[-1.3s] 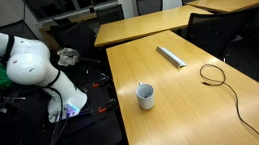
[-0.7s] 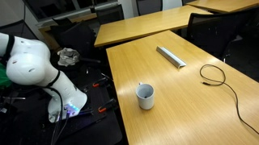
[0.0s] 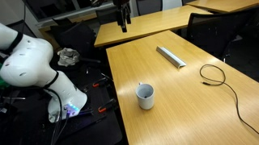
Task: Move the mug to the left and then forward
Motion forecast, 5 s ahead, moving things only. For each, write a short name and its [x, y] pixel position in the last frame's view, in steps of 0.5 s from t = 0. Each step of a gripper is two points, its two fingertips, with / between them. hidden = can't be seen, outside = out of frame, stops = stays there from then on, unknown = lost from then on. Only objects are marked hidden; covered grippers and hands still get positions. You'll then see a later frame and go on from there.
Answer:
white mug: [145, 96] [145, 96] [145, 96] [145, 96] [145, 96] [145, 96] [145, 95] [146, 88] [143, 73] [130, 70] [125, 73]
gripper: [126, 31]/[129, 24] [137, 53]/[145, 43] [136, 73]/[146, 63] [139, 82]/[149, 72] [144, 88]/[154, 79] [147, 91]/[155, 84] [150, 89]/[152, 87] [150, 86]/[151, 85] [149, 65]/[150, 64] [134, 65]/[135, 64] [128, 67]/[129, 66]

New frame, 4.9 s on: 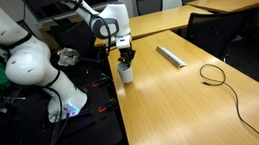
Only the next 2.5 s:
white mug: [125, 72] [127, 74] [130, 72] [141, 64] [149, 64] [157, 64]
gripper: [129, 67]/[130, 66] [130, 68]/[131, 67] [134, 66]/[135, 65] [145, 58]/[146, 58] [157, 59]/[158, 58] [163, 59]/[164, 58]

